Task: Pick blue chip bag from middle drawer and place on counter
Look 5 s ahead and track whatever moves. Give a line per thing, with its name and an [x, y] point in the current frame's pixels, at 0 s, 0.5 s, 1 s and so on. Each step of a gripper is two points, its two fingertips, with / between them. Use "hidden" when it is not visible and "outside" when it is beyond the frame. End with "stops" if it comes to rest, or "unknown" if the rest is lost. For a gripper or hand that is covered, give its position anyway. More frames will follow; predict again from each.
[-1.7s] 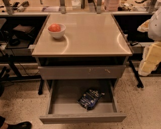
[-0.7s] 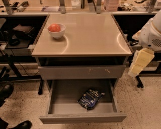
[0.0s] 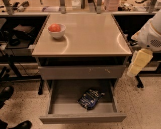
robot gripper: [130, 75]/[132, 38] [115, 80]/[119, 47] [100, 84]/[107, 56] [90, 87]/[100, 63] [98, 88]/[112, 70] [99, 86]/[115, 69] [93, 85]/[110, 71] [87, 84]/[105, 75] [86, 85]/[104, 75] [83, 92]/[99, 82] [82, 93]/[98, 83]

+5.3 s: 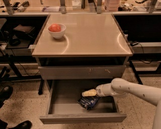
blue chip bag: [91, 99] [91, 99] [91, 99] [91, 99] [90, 99] [88, 100] [86, 100] [86, 100] [86, 100] [88, 98] [89, 97]
robot gripper: [83, 94]/[99, 86] [85, 96]/[99, 89] [85, 97]/[99, 90] [86, 98]/[99, 90] [87, 98]/[98, 91] [89, 97]/[96, 93] [91, 97]/[94, 94] [90, 97]/[95, 93] [88, 98]/[97, 92] [85, 98]/[99, 90] [85, 97]/[99, 89]

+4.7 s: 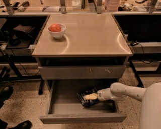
robot gripper: [84, 98]/[99, 90] [85, 96]/[99, 89] [84, 96]/[99, 88] [84, 97]/[98, 88] [83, 97]/[98, 88] [80, 101]/[95, 91] [79, 102]/[94, 91] [75, 102]/[90, 91] [74, 102]/[88, 91] [75, 102]/[88, 92] [77, 101]/[87, 93]

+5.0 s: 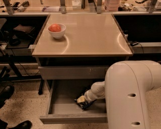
blue chip bag: [87, 98] [86, 97] [84, 96] [83, 95] [82, 96] [86, 97] [89, 99] [93, 99] [97, 96] [113, 81] [127, 71]
robot gripper: [77, 101]/[87, 93] [79, 100]/[85, 95] [79, 98]/[83, 94] [78, 96]/[83, 92] [78, 99]/[83, 94] [80, 101]/[88, 95] [83, 103]/[93, 97] [86, 103]/[97, 97] [89, 100]/[101, 94] [103, 84]/[118, 80] [118, 74]/[134, 71]

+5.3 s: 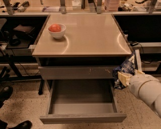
blue chip bag: [128, 70] [137, 47] [142, 29] [143, 19] [133, 17] [118, 21] [108, 34] [108, 34] [107, 34] [104, 34] [102, 35]
robot gripper: [118, 73]/[135, 71] [125, 51]/[144, 49] [129, 33]/[149, 30] [130, 23]/[151, 20] [122, 20]/[140, 17] [109, 24]/[124, 20] [100, 38]/[112, 33] [100, 38]/[112, 33] [99, 39]/[113, 33] [97, 41]/[115, 32] [94, 43]/[116, 32]

